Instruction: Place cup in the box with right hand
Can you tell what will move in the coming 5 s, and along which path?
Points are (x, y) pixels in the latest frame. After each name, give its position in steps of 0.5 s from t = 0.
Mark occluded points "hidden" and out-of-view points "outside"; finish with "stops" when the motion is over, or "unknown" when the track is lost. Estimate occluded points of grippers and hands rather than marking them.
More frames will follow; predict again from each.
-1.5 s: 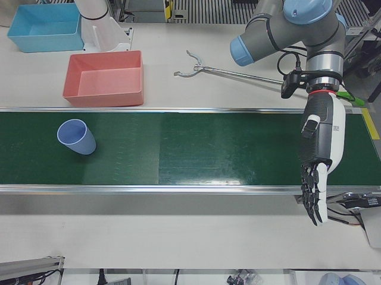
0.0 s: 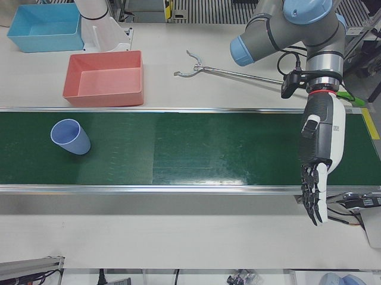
blue plastic cup: (70, 137) (68, 137) (65, 137) (64, 137) (62, 137) (61, 137) (59, 137) (56, 137) (54, 137) (52, 137) (50, 137)

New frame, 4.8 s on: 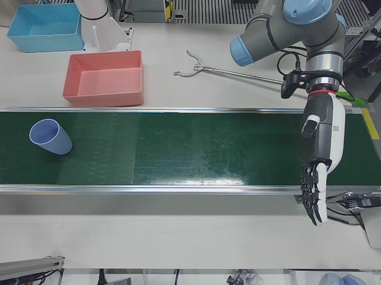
blue plastic cup: (51, 137) (49, 137) (47, 137) (45, 137) (43, 137) (41, 137) (38, 137) (36, 137) (35, 137) (33, 137) (31, 137)

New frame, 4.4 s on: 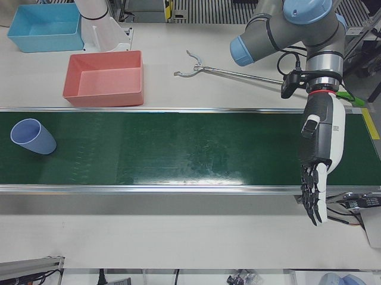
blue plastic cup: (33, 137) (31, 137) (29, 137) (27, 137) (25, 137) (23, 137) (21, 137) (19, 137) (17, 137) (15, 137) (13, 137)

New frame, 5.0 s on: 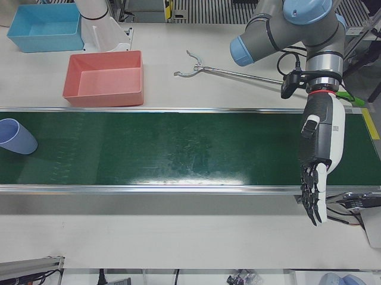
blue plastic cup: (13, 137) (11, 137) (9, 137) (7, 137) (5, 137) (3, 137) (2, 137) stops

